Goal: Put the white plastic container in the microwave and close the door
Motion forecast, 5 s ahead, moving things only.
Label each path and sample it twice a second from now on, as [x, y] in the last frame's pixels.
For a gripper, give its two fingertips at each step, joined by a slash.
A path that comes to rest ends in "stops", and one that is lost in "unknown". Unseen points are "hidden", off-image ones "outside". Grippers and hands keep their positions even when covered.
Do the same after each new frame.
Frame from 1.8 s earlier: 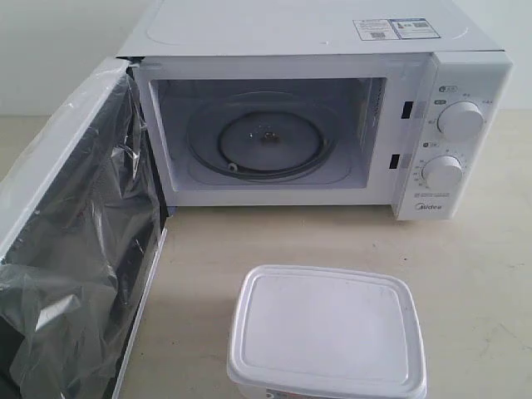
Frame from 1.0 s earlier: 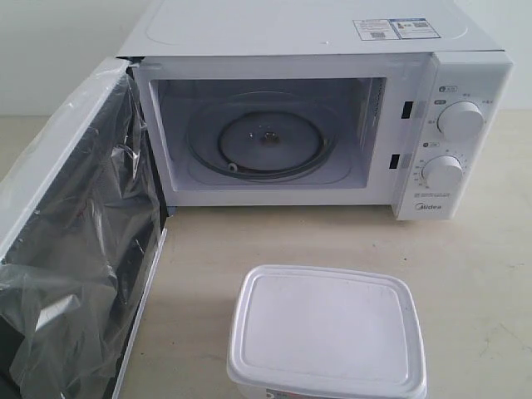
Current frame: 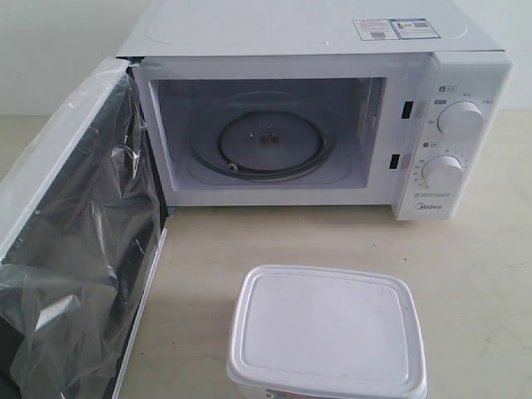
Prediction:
robot's right gripper: outside outside [389, 173]/[389, 173] [416, 252]/[416, 252] [379, 388]/[379, 388] outside [394, 384]/[394, 384] outside [370, 394]/[370, 394] outside outside

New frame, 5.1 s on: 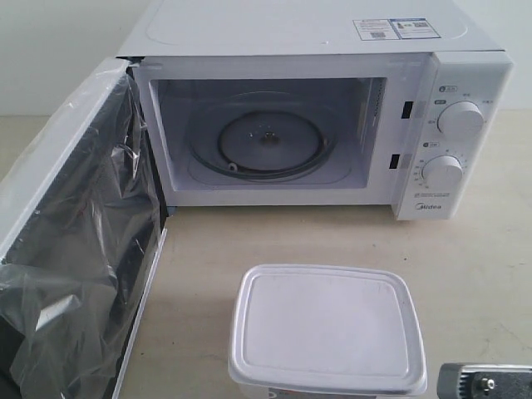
white plastic container: [327, 332] [310, 299] [302, 285] stops
robot's right gripper: outside [394, 326]/[395, 326] [381, 261]/[381, 261] [394, 249]/[394, 249] [394, 254]/[394, 254] [394, 254]/[394, 254] [394, 254]/[394, 254] [394, 254]/[394, 254] [394, 251]/[394, 251] [359, 194]/[360, 194] [406, 241]/[406, 241]

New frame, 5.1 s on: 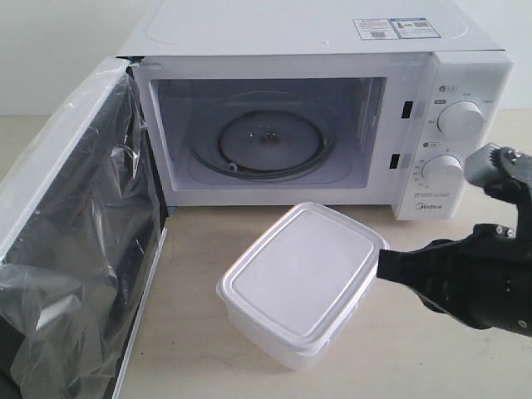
white plastic container: [302, 284] [302, 284] [302, 284] [302, 284] [302, 284] [302, 284] [302, 284] [301, 284] [295, 280] [289, 281] [275, 287]
robot's right gripper: [397, 261]/[397, 261] [364, 311]/[364, 311] [367, 333]/[367, 333] [396, 294]/[396, 294] [350, 297]/[350, 297] [365, 323]/[365, 323] [350, 294]/[363, 315] [344, 278]/[356, 301] [323, 287]/[337, 309] [332, 280]/[342, 299] [332, 275]/[335, 279]

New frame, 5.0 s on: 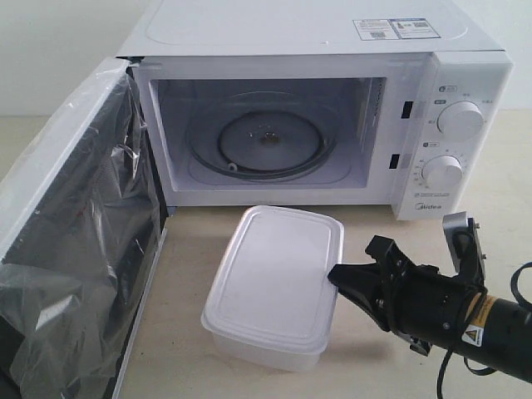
white plastic container: [274, 288] [274, 288] [281, 262] [257, 247] [234, 211] [243, 171] [253, 164] [250, 146] [254, 136] [253, 128] [252, 131]
robot's right gripper: [332, 275]/[335, 279] [332, 276]/[333, 278] [347, 256]/[348, 258] [312, 239]/[313, 241] [300, 219]/[301, 221] [306, 174]/[306, 176] [306, 169]/[306, 171] [304, 143]/[305, 145] [305, 133]/[306, 135] [296, 113]/[297, 115] [295, 121]/[296, 123]

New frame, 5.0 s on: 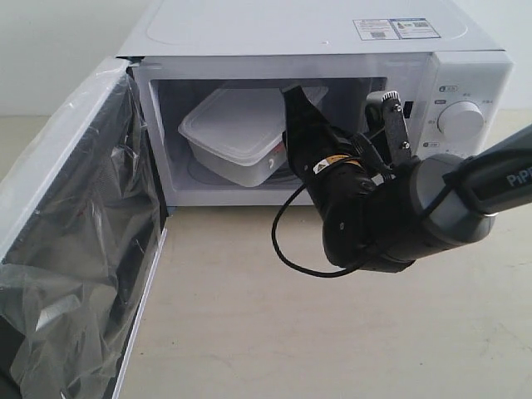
white plastic container: [252, 131] [252, 127] [254, 133] [254, 137] [254, 140] [254, 140] [254, 140] [257, 134] [261, 125] stops
robot's right gripper: [295, 121]/[296, 123] [299, 112]/[300, 114] [296, 126]/[297, 128] [290, 115]/[300, 138] [293, 112]/[309, 142] [282, 175]/[282, 175] [242, 186]/[242, 186] [262, 139]/[262, 139] [271, 171]/[271, 171] [352, 215]/[352, 215] [393, 235]/[393, 235]

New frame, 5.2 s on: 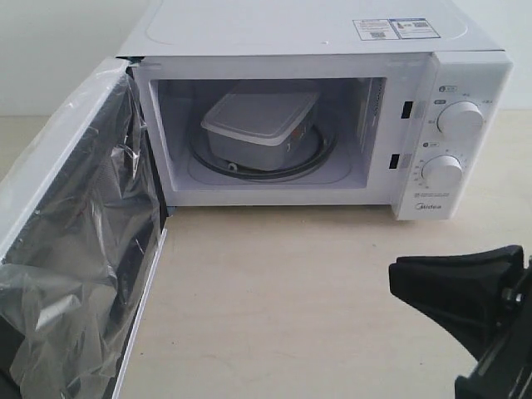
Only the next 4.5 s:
microwave door: [81, 241] [81, 241] [81, 241] [77, 239] [78, 239] [79, 240] [81, 241] [101, 244] [152, 245] [201, 244]
robot's left gripper: outside outside outside outside outside outside outside [28, 278]/[30, 278] [74, 235]/[75, 235] [194, 247]/[196, 247]
robot's right gripper: [392, 276]/[392, 276] [382, 228]/[382, 228] [414, 197]/[414, 197] [417, 207]/[417, 207] [418, 212]/[418, 212] [419, 216]/[419, 216] [419, 216]/[419, 216] [427, 184]/[427, 184] [483, 109]/[483, 109] outside

